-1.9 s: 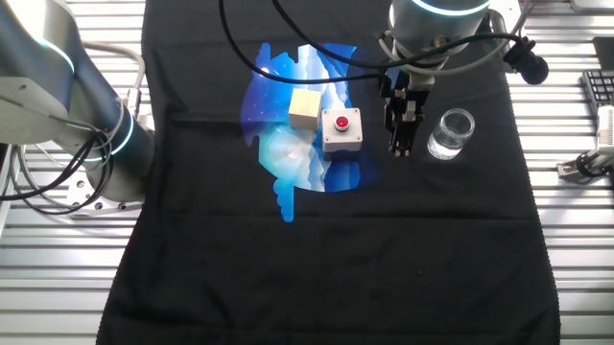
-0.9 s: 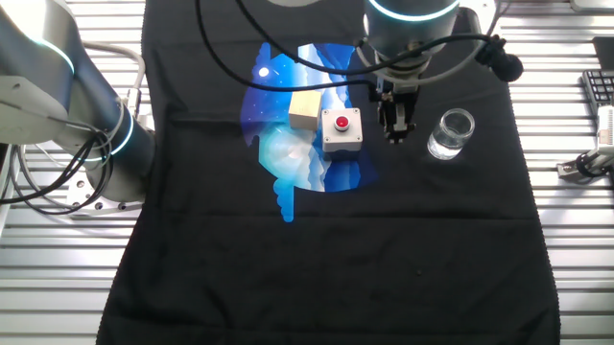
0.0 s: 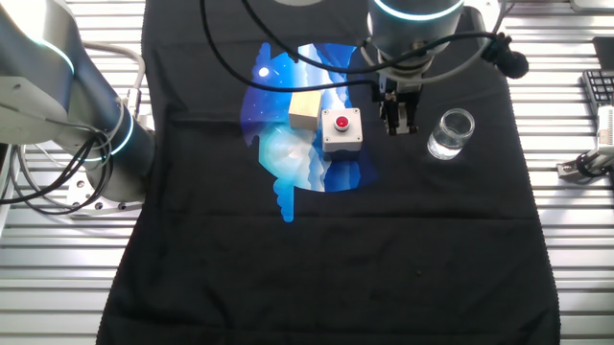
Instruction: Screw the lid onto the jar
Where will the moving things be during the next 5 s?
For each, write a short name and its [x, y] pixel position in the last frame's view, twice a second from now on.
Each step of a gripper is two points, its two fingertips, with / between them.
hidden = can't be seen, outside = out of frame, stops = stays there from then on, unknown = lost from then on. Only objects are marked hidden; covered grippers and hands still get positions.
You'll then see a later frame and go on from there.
gripper: [395, 133]/[405, 133] [397, 128]/[406, 128] [393, 120]/[402, 120] [392, 118]/[400, 118] [395, 118]/[403, 118] [395, 97]/[403, 97] [408, 71]/[413, 71] [419, 53]/[422, 53] [429, 40]/[432, 41] [431, 36]/[434, 37] [432, 35]/[435, 36]

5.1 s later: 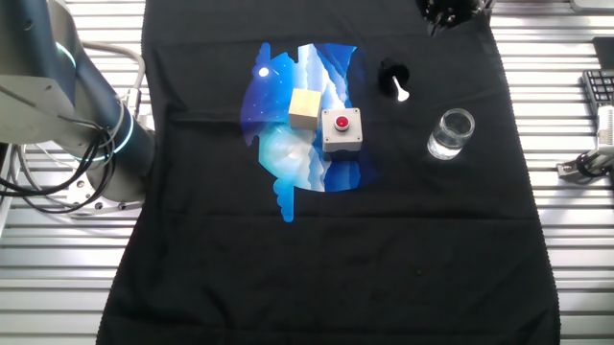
gripper: [432, 35]/[435, 36] [432, 36]/[435, 37] [432, 35]/[435, 36] [430, 29]/[433, 30] [427, 24]/[430, 25] [419, 19]/[421, 20] [400, 18]/[403, 18] [382, 16]/[385, 16] [364, 32]/[366, 32] [368, 35]/[371, 35] [378, 39]/[381, 39]

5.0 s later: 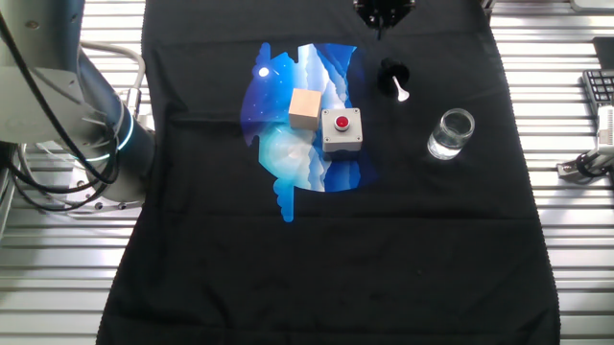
gripper: [378, 39]/[381, 39] [382, 43]/[385, 43] [387, 46]/[390, 46] [390, 50]/[393, 50] [392, 52]/[394, 52] [392, 57]/[395, 57] [392, 60]/[395, 60] [392, 61]/[395, 61] [384, 61]/[402, 61] [378, 60]/[407, 60] [376, 59]/[408, 59]

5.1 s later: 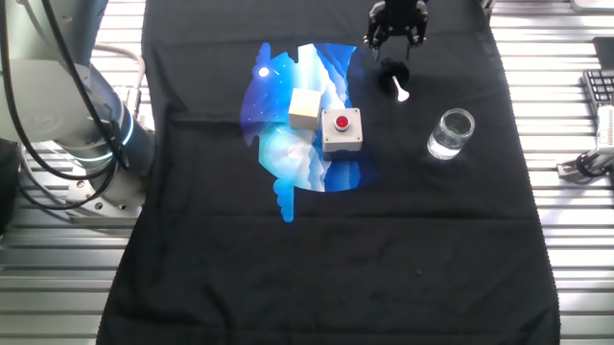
gripper: [376, 59]/[408, 59] [376, 62]/[407, 62] [375, 64]/[406, 64] [375, 65]/[406, 65] [376, 67]/[406, 67] [376, 69]/[405, 69] stops

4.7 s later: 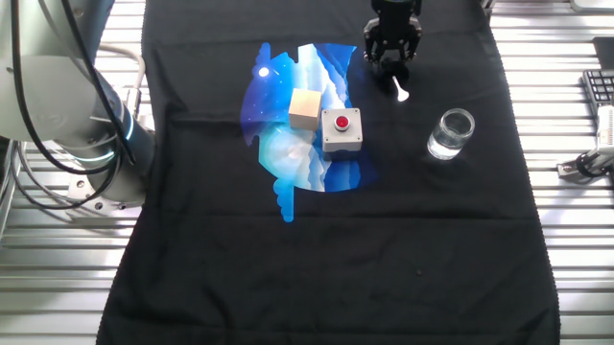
black lid with white spoon: [394, 79] [394, 79] [394, 79] [390, 79] [390, 79] [394, 80] [400, 76] [407, 73] [412, 71] [417, 71] [418, 72]
gripper: [378, 73]/[403, 73] [378, 73]/[403, 73] [378, 73]/[402, 73] [380, 72]/[400, 72] [380, 72]/[399, 72] [384, 73]/[403, 73] [390, 69]/[409, 69] [396, 65]/[415, 66] [402, 61]/[421, 63] [406, 61]/[425, 62] [408, 61]/[427, 63]

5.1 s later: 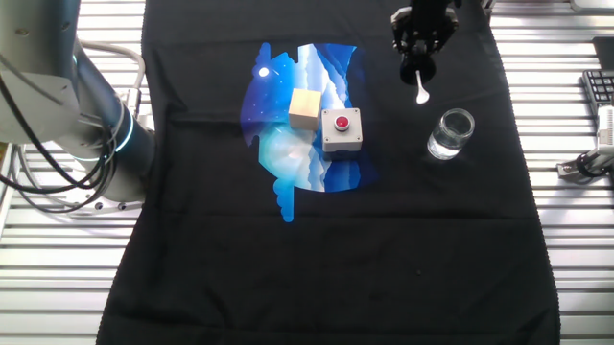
black lid with white spoon: [418, 73] [420, 71] [420, 70] [421, 71] [420, 73] [420, 73] [418, 73] [415, 74] [415, 73] [427, 71] [443, 66]
gripper: [408, 61]/[427, 63] [410, 59]/[429, 61] [410, 59]/[430, 61] [411, 60]/[431, 62] [411, 61]/[430, 63] [411, 61]/[430, 63] [410, 61]/[429, 63] [408, 61]/[427, 64] [409, 60]/[428, 63] [420, 59]/[439, 62] [435, 55]/[454, 58]

